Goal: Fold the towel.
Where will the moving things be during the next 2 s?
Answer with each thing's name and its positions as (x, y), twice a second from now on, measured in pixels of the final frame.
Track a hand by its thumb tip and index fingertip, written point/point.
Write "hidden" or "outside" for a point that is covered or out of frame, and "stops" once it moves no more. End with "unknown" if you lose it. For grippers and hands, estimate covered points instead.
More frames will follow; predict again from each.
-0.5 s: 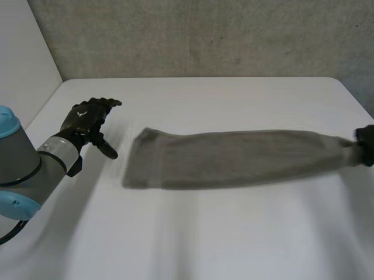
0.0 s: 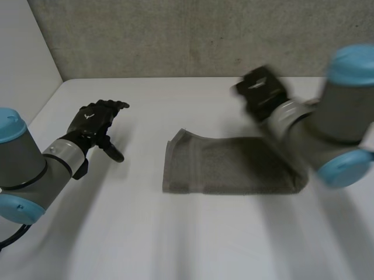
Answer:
grey towel: (243, 160) (220, 164) (221, 164) (239, 169) (206, 171)
left robot hand: (122, 160)/(129, 106) (144, 167)/(155, 112) (192, 178)/(212, 122) (174, 174)/(191, 118) (171, 148)/(186, 82)
right robot hand: (248, 108)/(236, 91) (212, 171)/(199, 145) (281, 200)/(262, 155) (296, 163)/(286, 143) (191, 166)/(178, 150)

